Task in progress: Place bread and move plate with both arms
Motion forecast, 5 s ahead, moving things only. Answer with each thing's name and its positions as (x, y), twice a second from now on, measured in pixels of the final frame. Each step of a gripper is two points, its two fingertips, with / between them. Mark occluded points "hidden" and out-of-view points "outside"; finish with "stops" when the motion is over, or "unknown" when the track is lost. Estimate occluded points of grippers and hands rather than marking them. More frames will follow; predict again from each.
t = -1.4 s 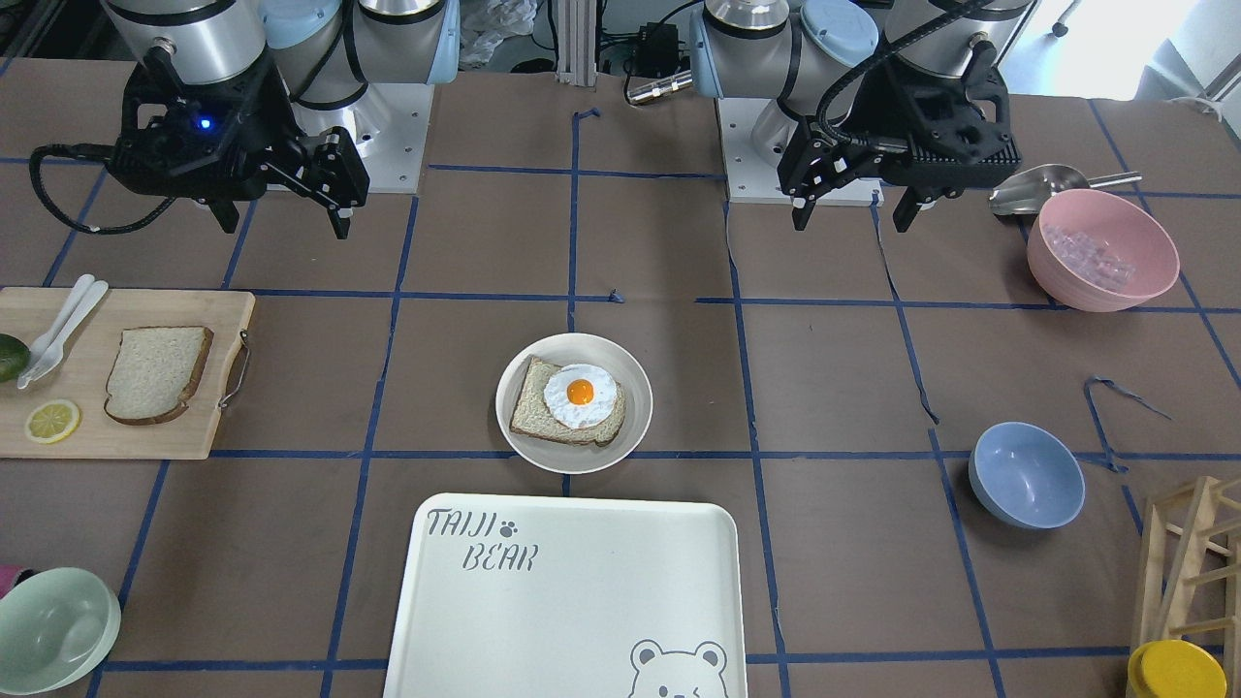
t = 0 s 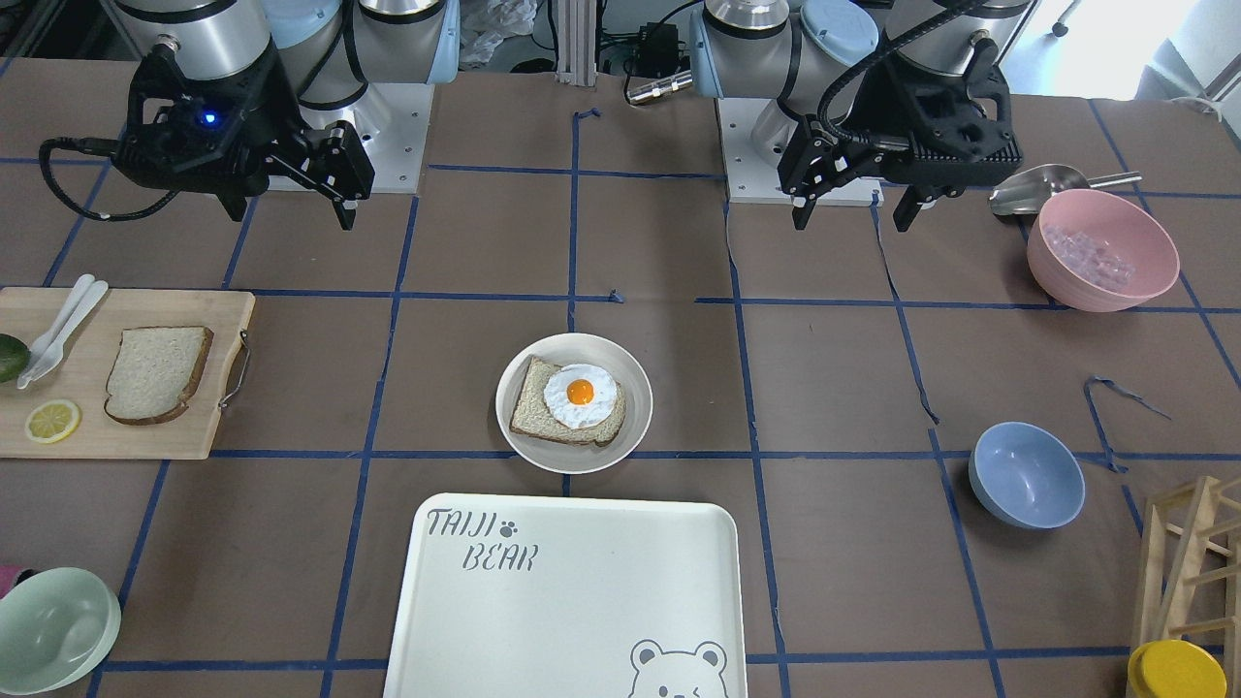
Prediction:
robot's right gripper: (346, 222)/(247, 214) (344, 223)/(245, 214) (345, 224)/(246, 216) (343, 228)/(245, 220) (327, 241)/(231, 230) (312, 254)/(217, 242) (249, 309)/(171, 292) (207, 370)/(145, 354) (198, 393)/(145, 377) (201, 401)/(151, 385) (195, 397)/(166, 387)

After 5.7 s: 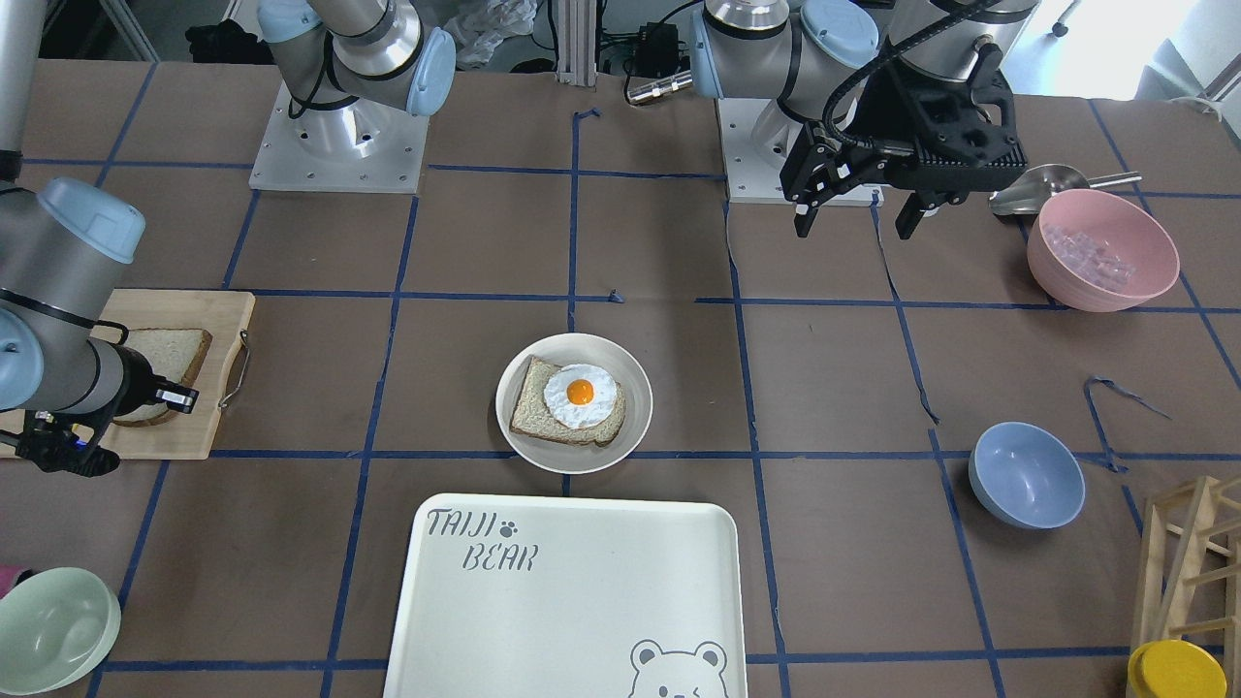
plain bread slice: (157, 374) (148, 352) (222, 336) (322, 327) (481, 341) (558, 358) (565, 377) (572, 397) (576, 407) stops
robot's left gripper: (896, 232)/(803, 231) (896, 232)/(803, 231) (896, 232)/(803, 231) (896, 232)/(803, 231) (896, 232)/(803, 231) (896, 232)/(804, 231) (897, 232)/(804, 231) (897, 232)/(804, 231) (901, 234)/(808, 234) (894, 259)/(803, 260) (849, 313)/(767, 319)
robot's right gripper: (176, 392)/(175, 391) (153, 361)/(151, 361) (163, 336)/(161, 335) (340, 326)/(339, 325) (521, 332)/(519, 331) (568, 364)/(567, 363) (584, 387)/(568, 375) (556, 384)/(497, 353) (461, 291)/(374, 280) (375, 269)/(280, 269) (350, 268)/(249, 270)

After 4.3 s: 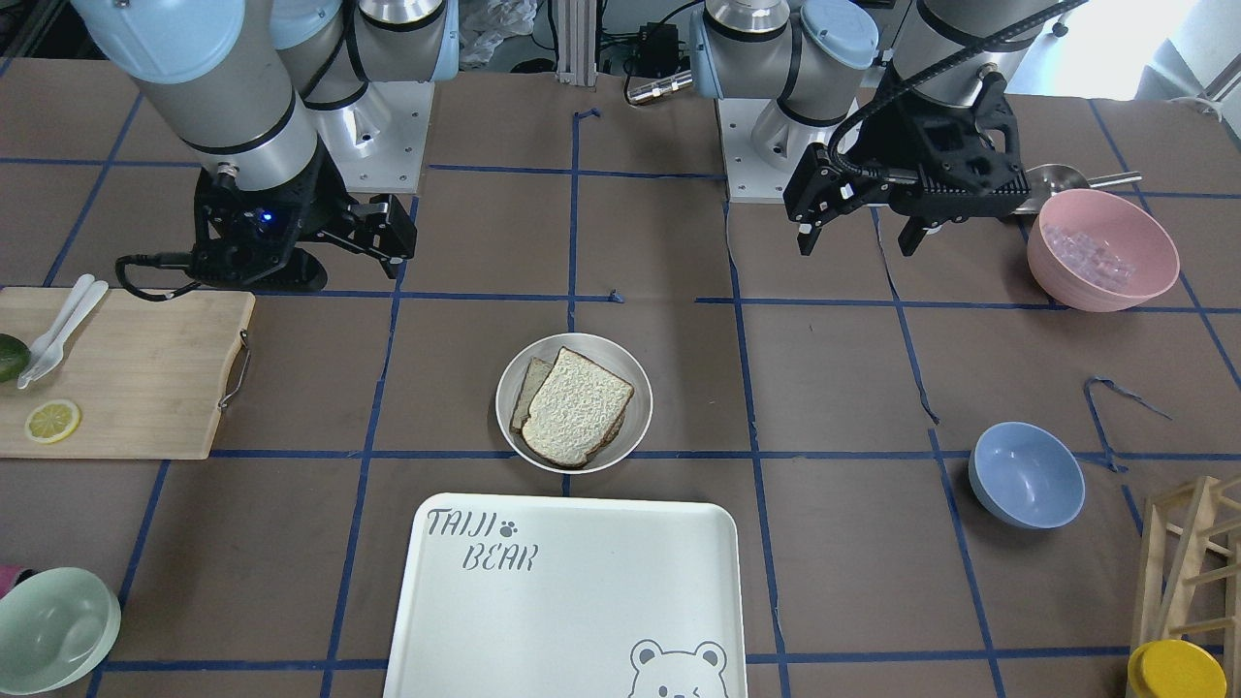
plain bread slice: (576, 407) (576, 407) (576, 407) (576, 407) (580, 409) (583, 412) (585, 439) (585, 501) (584, 563) (582, 606) (580, 629)
round white plate: (574, 403) (574, 403) (574, 403) (574, 403) (578, 404) (583, 405) (585, 431) (584, 491) (582, 551) (580, 592) (578, 614)
bread slice with fried egg: (568, 401) (568, 401) (568, 401) (568, 401) (572, 403) (576, 404) (577, 431) (575, 492) (573, 553) (571, 596) (570, 619)
robot's left gripper: (899, 248)/(806, 248) (876, 289)/(789, 294) (778, 343)/(705, 347) (715, 363)/(653, 363) (687, 390)/(635, 388) (670, 399)/(643, 398) (660, 403)/(657, 403) (665, 422)/(662, 421) (672, 504)/(669, 505) (668, 590)/(664, 590) (663, 586)/(660, 587)
robot's right gripper: (394, 269)/(301, 265) (355, 270)/(254, 273) (346, 261)/(244, 262) (344, 260)/(241, 262) (339, 263)/(234, 265) (326, 269)/(220, 270) (316, 274)/(210, 274) (313, 277)/(208, 275) (307, 276)/(200, 274) stops

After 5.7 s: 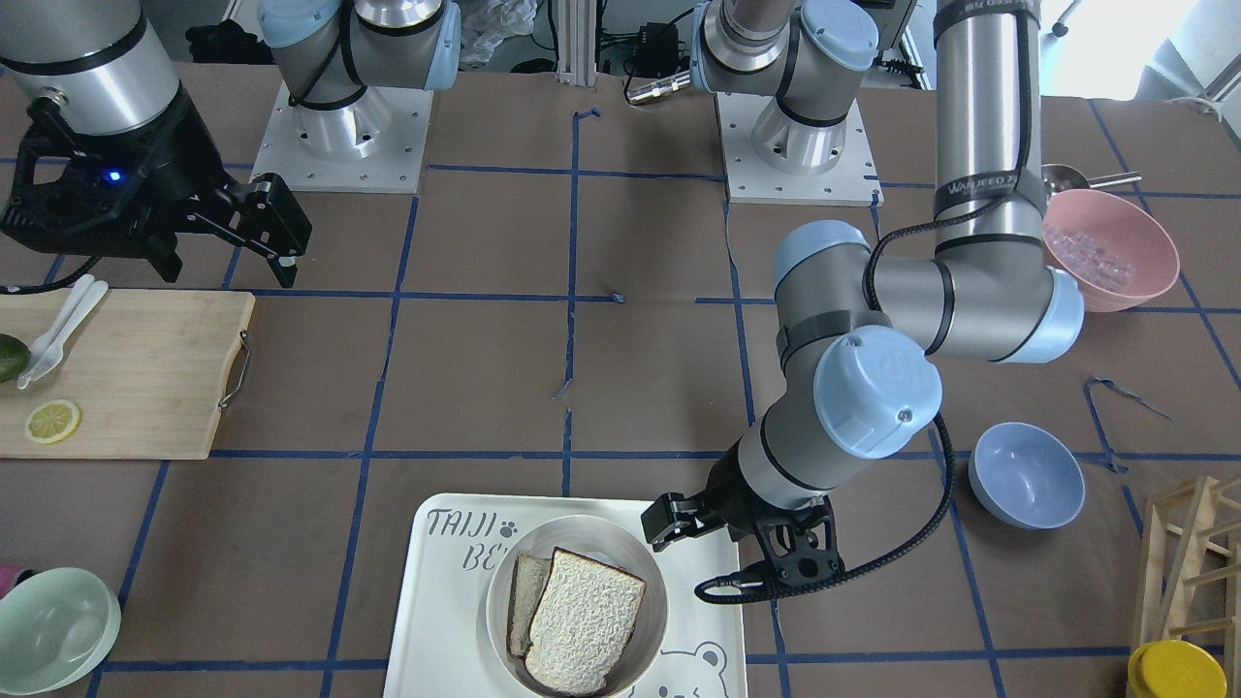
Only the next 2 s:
robot's left gripper: (723, 534)/(659, 543) (757, 376)/(672, 381) (820, 243)/(730, 246) (861, 236)/(766, 234) (865, 250)/(770, 249)

